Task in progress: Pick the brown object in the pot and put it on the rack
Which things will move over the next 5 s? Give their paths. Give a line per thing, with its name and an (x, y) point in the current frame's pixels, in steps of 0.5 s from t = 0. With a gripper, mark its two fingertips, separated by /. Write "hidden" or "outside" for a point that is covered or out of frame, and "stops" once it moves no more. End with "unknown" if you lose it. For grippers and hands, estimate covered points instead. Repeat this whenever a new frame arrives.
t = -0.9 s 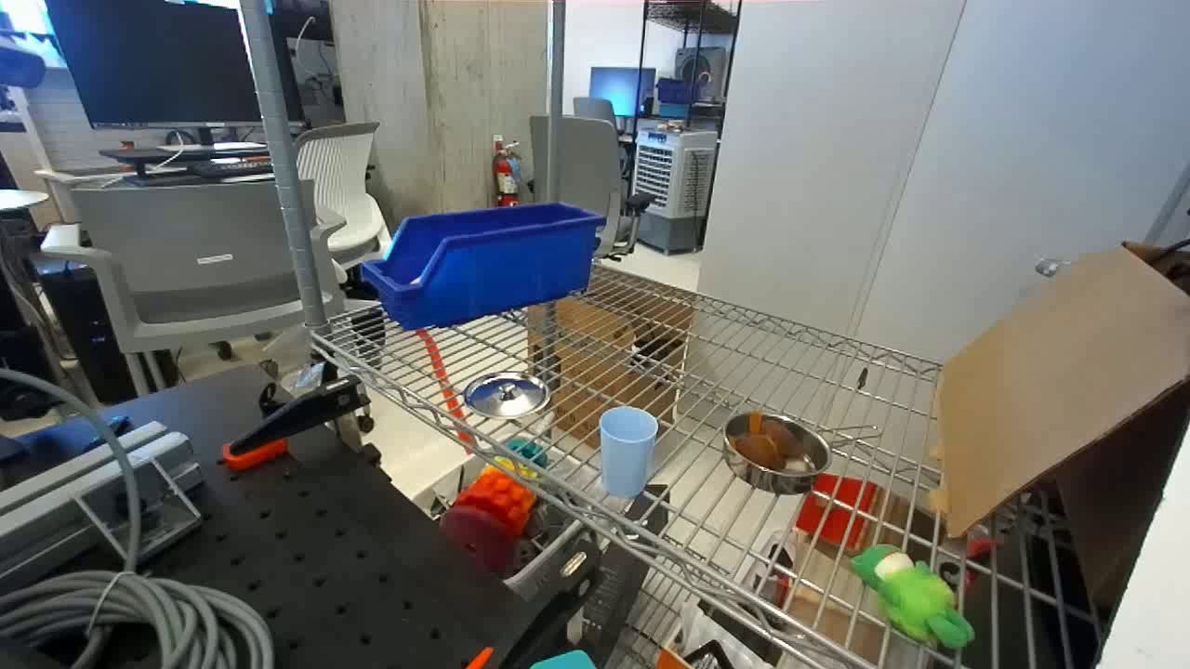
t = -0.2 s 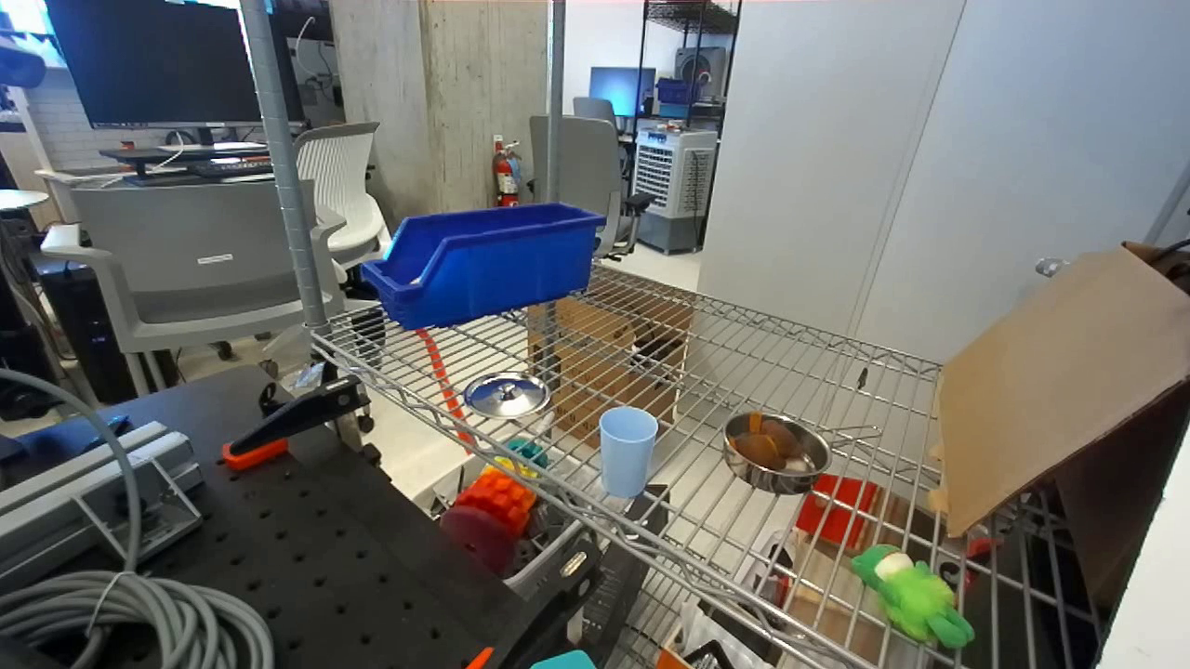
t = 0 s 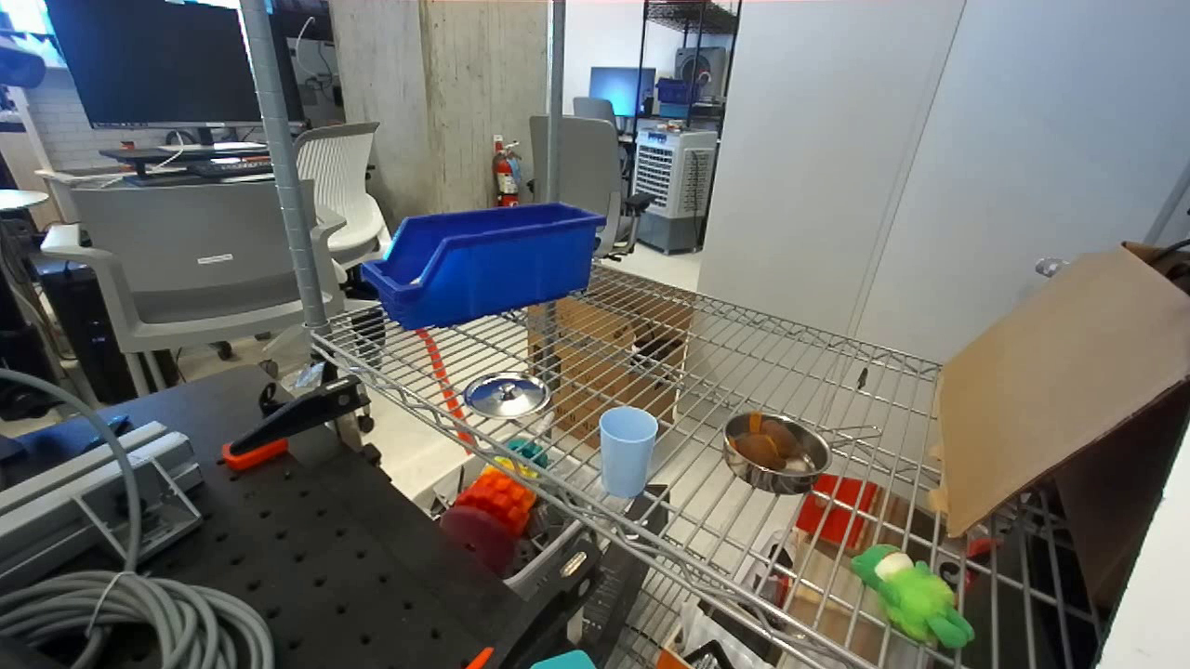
brown plush toy: (761, 446) (761, 446) (761, 446) (761, 446) (761, 446) (761, 446) (761, 446) (761, 446) (775, 452) (770, 446) (765, 379)
gripper: outside outside (729, 48)/(626, 48) (747, 233)/(673, 196) (769, 326)/(708, 279) (793, 385)/(732, 334) (808, 421)/(749, 370) (795, 442)/(766, 416) (803, 456)/(802, 456) (796, 443)/(795, 443) (786, 375)/(785, 375)

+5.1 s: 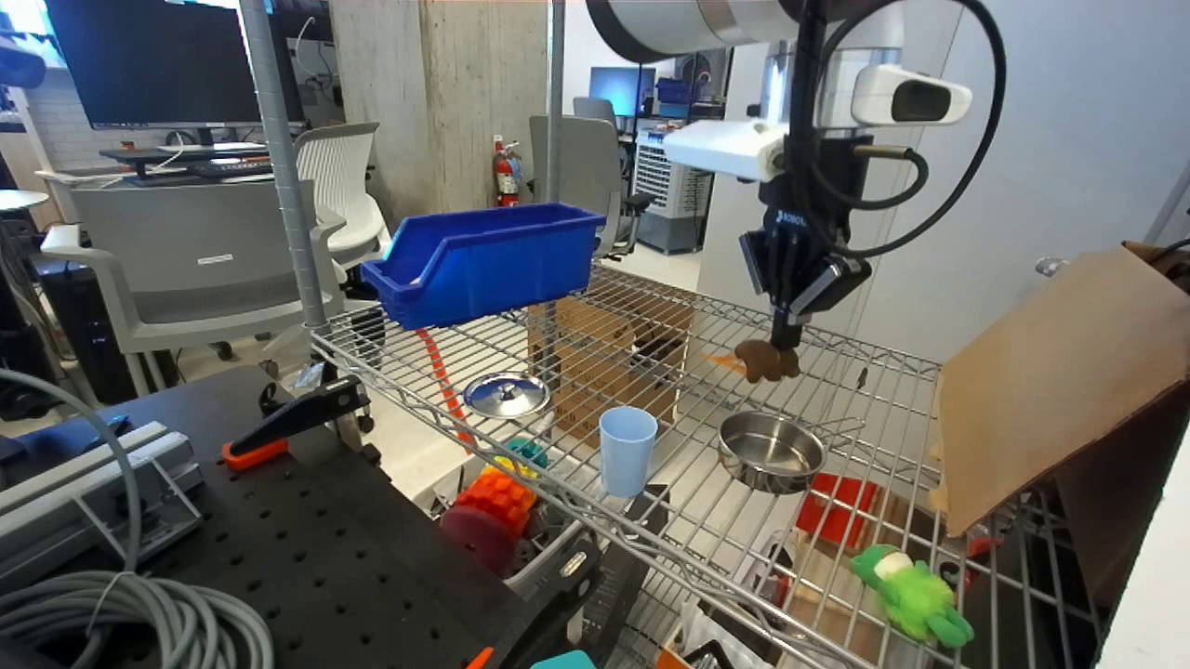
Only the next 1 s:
brown plush toy: (764, 361) (710, 364) (656, 368)
gripper: (785, 348)/(785, 347) (684, 289)/(684, 289) (650, 332)/(650, 331)

